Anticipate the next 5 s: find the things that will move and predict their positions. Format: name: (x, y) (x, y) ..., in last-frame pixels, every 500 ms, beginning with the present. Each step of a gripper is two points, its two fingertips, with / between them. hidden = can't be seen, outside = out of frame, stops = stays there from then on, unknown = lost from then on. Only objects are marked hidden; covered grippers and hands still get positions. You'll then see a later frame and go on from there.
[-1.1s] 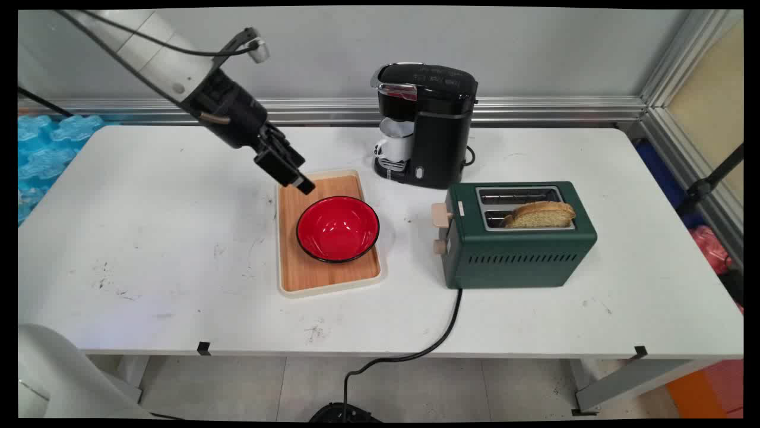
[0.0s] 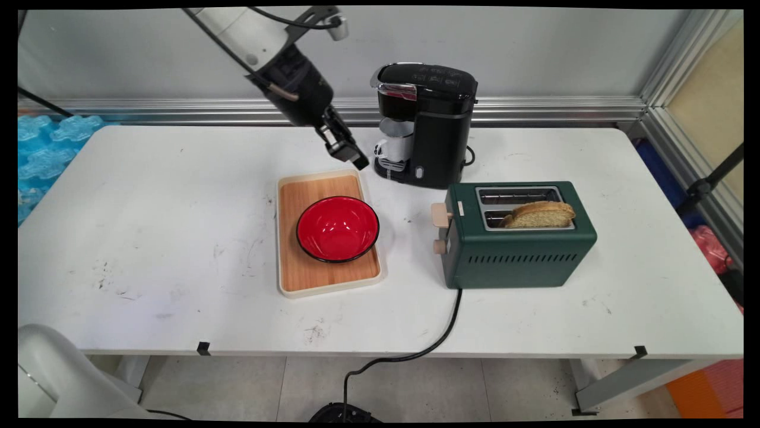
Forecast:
black robot gripper: (360, 166)/(365, 162) (384, 167)/(390, 162) (410, 168)/(416, 163) (419, 182)/(425, 178) (427, 196)/(433, 193) (431, 201)/(437, 196) (433, 206)/(439, 201) (434, 211)/(440, 206) (436, 216)/(442, 211) stops

